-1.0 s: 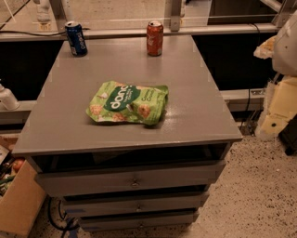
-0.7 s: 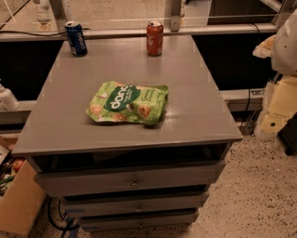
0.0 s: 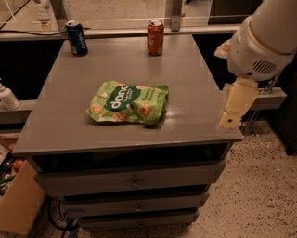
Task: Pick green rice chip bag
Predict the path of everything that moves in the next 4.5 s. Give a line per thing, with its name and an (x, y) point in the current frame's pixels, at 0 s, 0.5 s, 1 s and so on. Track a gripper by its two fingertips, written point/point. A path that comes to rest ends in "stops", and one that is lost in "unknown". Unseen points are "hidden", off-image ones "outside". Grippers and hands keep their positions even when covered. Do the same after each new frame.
green rice chip bag: (128, 103) (128, 103) (128, 103) (128, 103) (128, 103) (128, 102) (127, 98) (122, 93) (110, 86) (98, 76)
robot gripper: (224, 129)/(216, 53) (190, 127)/(185, 56) (165, 126)/(163, 60) (147, 126)/(149, 64) (139, 123)/(142, 73) (135, 118)/(138, 84) (135, 110)/(137, 92) (131, 102)/(133, 93) (121, 93)/(123, 85) (110, 84)/(112, 75)

